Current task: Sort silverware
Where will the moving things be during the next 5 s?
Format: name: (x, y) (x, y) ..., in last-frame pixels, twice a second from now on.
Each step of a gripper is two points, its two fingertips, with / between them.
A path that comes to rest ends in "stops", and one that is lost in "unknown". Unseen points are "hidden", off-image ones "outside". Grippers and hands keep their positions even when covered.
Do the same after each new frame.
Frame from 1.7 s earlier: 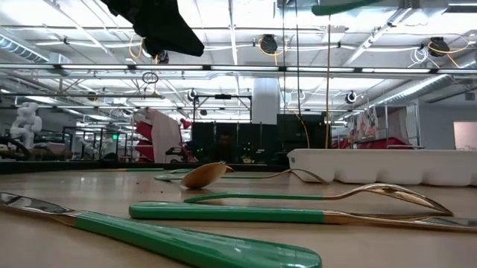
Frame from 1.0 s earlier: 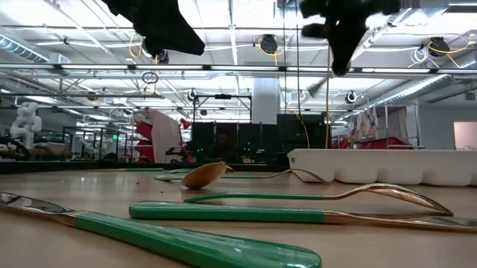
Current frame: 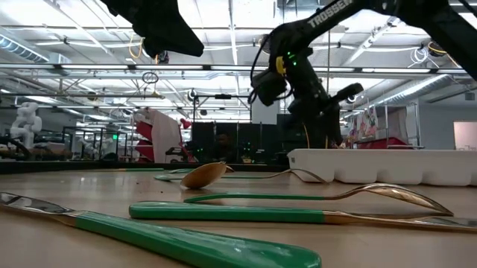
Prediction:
white cutlery tray: (388, 167) (388, 167) (388, 167) (388, 167) (385, 167) (380, 167) (375, 167) (375, 167) (379, 167) stops
robot's right gripper: (340, 143)/(340, 143) (327, 158)/(327, 158) (322, 160)/(322, 160) (328, 167)/(327, 167) (329, 167)/(324, 168) (309, 154)/(306, 154) (299, 63)/(297, 66) (389, 82)/(387, 83) outside outside outside

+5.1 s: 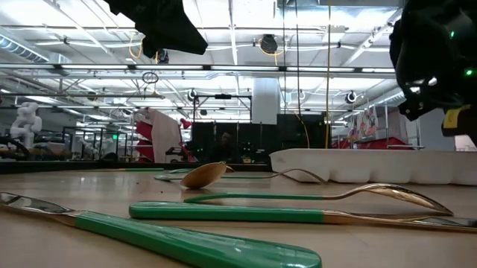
curved green and gold utensil: (203, 170) (203, 170) (203, 170) (203, 170) (203, 170) (203, 170) (203, 170) (203, 170) (205, 170) (209, 169) (214, 169)
robot's left gripper: (204, 52)/(206, 47) (204, 49)/(206, 43) (198, 37)/(199, 29) (183, 74)/(184, 71) (163, 88)/(166, 89) (151, 133)/(154, 134) (135, 151)/(137, 152) (164, 151)/(166, 152) (193, 138)/(202, 136) (193, 168)/(204, 169) (196, 178)/(197, 178)
robot's right gripper: outside (427, 81)/(427, 81) (358, 71)/(349, 93) (324, 87)/(321, 107) (322, 6)/(325, 28) (335, 13)/(337, 35) stops

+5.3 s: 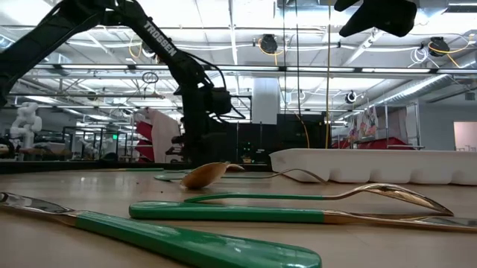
green-handled utensil: (195, 170) (242, 142) (288, 114) (328, 94) (342, 113) (346, 131) (347, 146) hidden hidden hidden hidden
robot's left gripper: (197, 170)/(198, 170) (204, 131)/(205, 131) (279, 77)/(279, 77) (343, 79)/(344, 78) (343, 111)/(344, 111) (347, 117)/(348, 116) (348, 146)/(349, 146) (352, 161)/(352, 161) (357, 163)/(357, 163) (359, 163)/(365, 158) (354, 164)/(364, 158)
robot's right gripper: (335, 13)/(339, 36) outside/(354, 6) outside outside outside outside outside outside outside outside outside

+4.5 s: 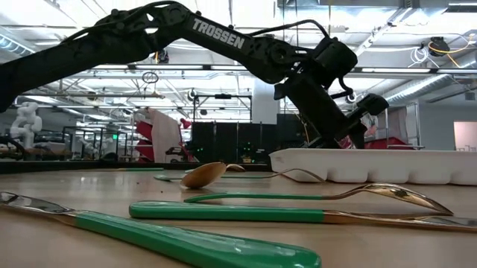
white cutlery tray: (377, 166) (375, 166) (373, 166) (367, 166) stops
robot's left gripper: (359, 163)/(365, 158) (354, 164)/(364, 158) (336, 159)/(345, 155) (328, 160)/(337, 156) (308, 98)/(316, 95) (209, 100)/(214, 102) (179, 72)/(182, 71) (208, 116)/(208, 114) (186, 160)/(175, 161) (196, 159)/(184, 161) (189, 186)/(176, 189)

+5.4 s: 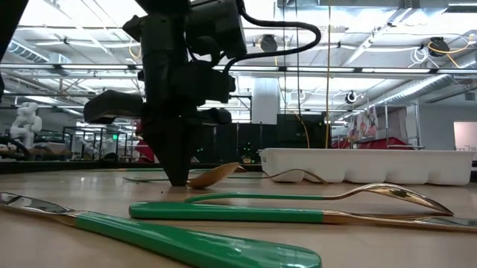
green-handled gold spoon: (191, 178) (212, 141) (249, 115) (285, 89) (293, 112) (300, 136) (303, 142) hidden hidden hidden hidden
robot's left gripper: (173, 196)/(172, 197) (187, 144)/(187, 144) (270, 81)/(270, 81) (288, 89)/(289, 89) (312, 120)/(312, 120) (300, 135)/(300, 135) (305, 150)/(305, 150) (306, 166)/(307, 166) (306, 168)/(307, 168) (306, 169)/(314, 166) (301, 160)/(309, 157)

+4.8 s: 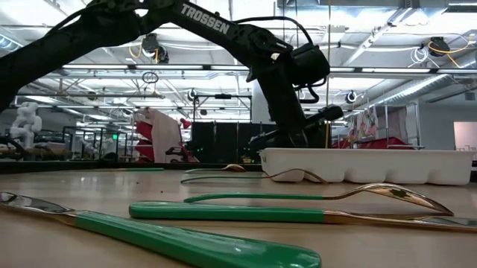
robot's left gripper: (305, 166)/(312, 163) (309, 145)/(316, 142) (311, 88)/(318, 85) (243, 46)/(241, 45) (219, 61)/(223, 61) (165, 105)/(169, 106) (145, 144)/(147, 144) (136, 145)/(139, 145) (129, 148)/(138, 150) (121, 168)/(127, 172) (120, 177)/(122, 177)

